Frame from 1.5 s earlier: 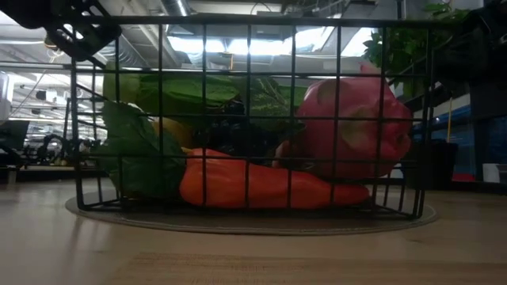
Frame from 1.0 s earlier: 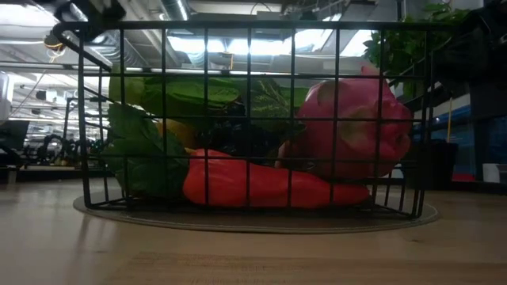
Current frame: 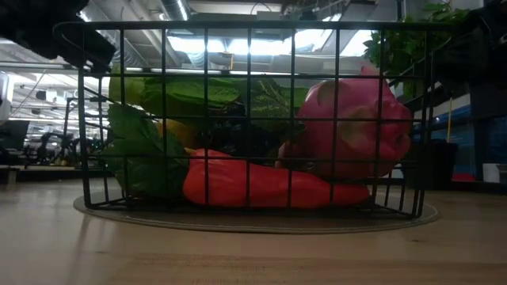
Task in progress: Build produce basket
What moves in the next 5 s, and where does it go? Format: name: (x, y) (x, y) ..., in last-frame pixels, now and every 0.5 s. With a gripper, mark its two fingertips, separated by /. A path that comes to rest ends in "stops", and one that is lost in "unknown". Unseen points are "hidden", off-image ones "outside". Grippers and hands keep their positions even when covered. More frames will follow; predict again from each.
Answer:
robot's left gripper: (114, 47)/(111, 44) (126, 57)/(124, 56) (124, 59)/(122, 57) (124, 74)/(122, 72) stops

